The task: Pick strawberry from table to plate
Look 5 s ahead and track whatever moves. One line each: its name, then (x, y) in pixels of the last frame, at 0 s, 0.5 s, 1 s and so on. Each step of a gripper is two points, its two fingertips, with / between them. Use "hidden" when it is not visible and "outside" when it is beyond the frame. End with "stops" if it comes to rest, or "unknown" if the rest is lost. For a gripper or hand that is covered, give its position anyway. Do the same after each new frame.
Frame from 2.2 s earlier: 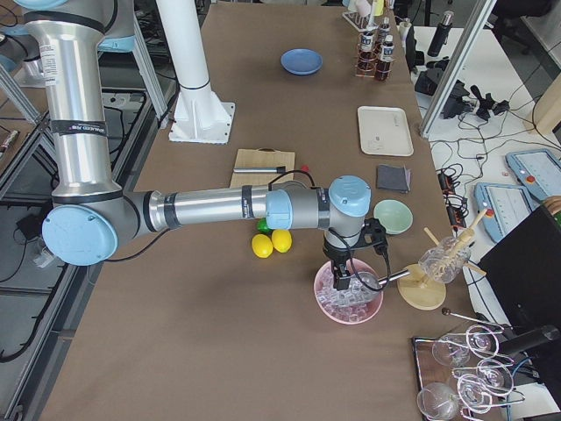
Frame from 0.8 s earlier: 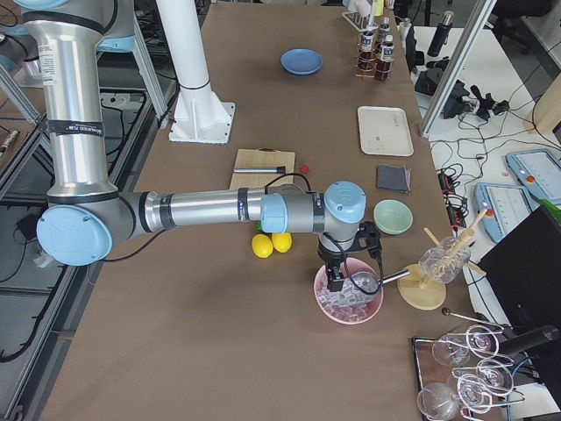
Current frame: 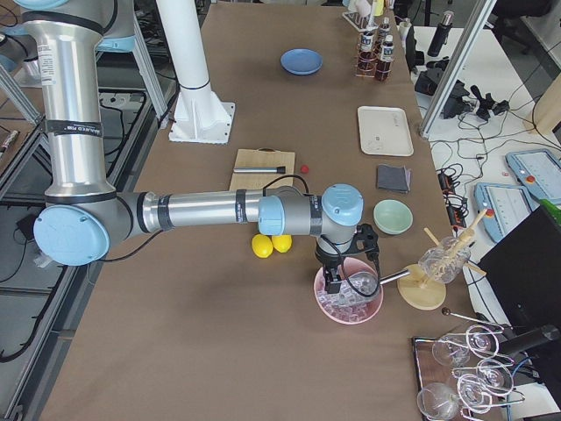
blue plate: (302, 61) (302, 61) (302, 61) (302, 61) (302, 61) (302, 61) (302, 61) (302, 62) (302, 62) (302, 72) (301, 90)
robot's left gripper: outside/(315, 4) outside/(314, 4) (315, 0)/(313, 6) (310, 18)/(309, 24) (306, 38)/(305, 45) (303, 49)/(301, 55) (304, 52)/(302, 58) (304, 54)/(302, 59) (303, 57)/(303, 58) (304, 56)/(304, 56) (312, 58)/(312, 58)
robot's right gripper: (322, 258)/(329, 288) (321, 259)/(328, 289) (322, 257)/(328, 287) (321, 252)/(327, 281) (319, 250)/(326, 279) (318, 251)/(325, 279) (318, 248)/(326, 277) (320, 246)/(327, 275) stops

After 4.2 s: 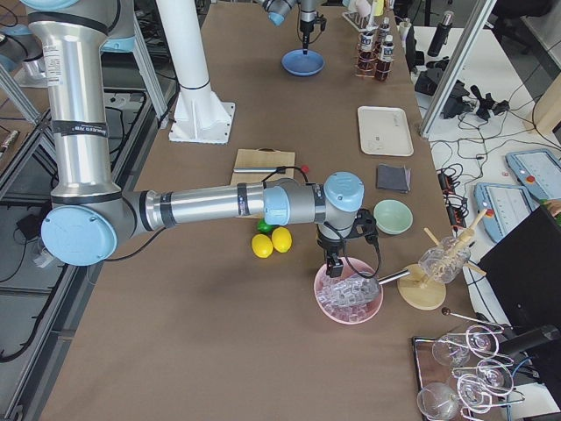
blue plate: (302, 62) (302, 80) (301, 98) (300, 113) (299, 120) stops
robot's left gripper: (303, 57)/(303, 58) (307, 55)/(307, 55) (309, 70)/(309, 70) (297, 105)/(297, 105) (297, 113)/(297, 114) (302, 107)/(302, 112) (307, 93)/(309, 98) (309, 83)/(311, 87) (309, 82)/(310, 85) (313, 71)/(315, 74) (320, 53)/(320, 56)
robot's right gripper: (322, 244)/(330, 272) (322, 243)/(330, 271) (321, 244)/(329, 272) (320, 236)/(327, 264) (320, 192)/(325, 216) (312, 158)/(313, 179) (305, 151)/(305, 169) (303, 158)/(304, 173) (303, 166)/(304, 173) (307, 157)/(308, 163) (302, 129)/(302, 135)

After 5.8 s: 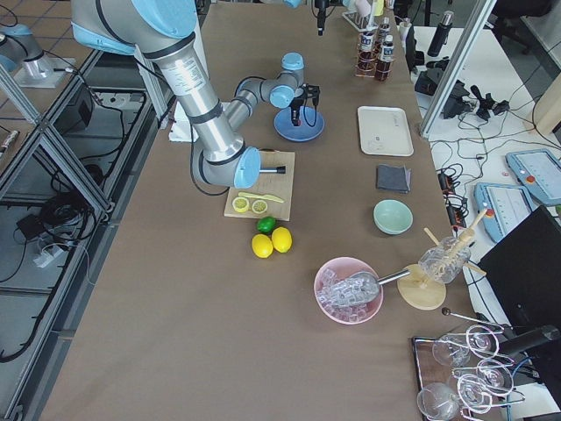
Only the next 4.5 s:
robot's left gripper: (320, 35)/(318, 40) (317, 33)/(316, 37) (317, 33)/(315, 37) (318, 25)/(317, 30) (322, 8)/(319, 13) (321, 5)/(318, 10) (316, 0)/(314, 6) outside/(310, 1) stops
robot's right gripper: (297, 121)/(296, 126) (298, 123)/(298, 128) (299, 114)/(298, 128) (311, 114)/(311, 132) (322, 162)/(327, 183) (322, 224)/(331, 251) (319, 255)/(328, 285) (316, 259)/(325, 290) stops

